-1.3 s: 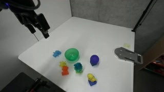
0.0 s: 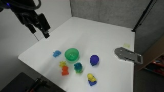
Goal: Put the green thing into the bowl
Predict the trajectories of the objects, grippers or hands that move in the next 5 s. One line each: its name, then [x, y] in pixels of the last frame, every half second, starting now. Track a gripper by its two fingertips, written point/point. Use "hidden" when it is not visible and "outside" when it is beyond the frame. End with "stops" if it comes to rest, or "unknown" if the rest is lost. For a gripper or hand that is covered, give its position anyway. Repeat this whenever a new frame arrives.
teal toy animal: [78, 66] [78, 66] [78, 66] [78, 66] [78, 66] [78, 66] [77, 63] [76, 60] [75, 56] [70, 50] [70, 49]
gripper: [47, 38]/[35, 34] [54, 37]/[43, 33] [62, 41]/[52, 37] [72, 49]/[64, 43] [80, 62]/[73, 54] [81, 68]/[75, 60] [79, 69]/[75, 63] [75, 65]/[74, 63] [72, 57]/[71, 56] [67, 50]/[67, 49] [67, 47]/[67, 47]

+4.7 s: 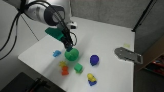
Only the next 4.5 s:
teal toy animal: [69, 49] [71, 49] [72, 51] [73, 53] [73, 56] stops
gripper: [67, 48]/[66, 48] [68, 48]/[68, 48] [71, 53]/[71, 53] [72, 54]/[71, 54] [71, 54]/[70, 53] [72, 50]/[67, 47] [68, 43]/[61, 39] [63, 41]/[55, 37] [58, 31]/[47, 28] [49, 28]/[36, 24]

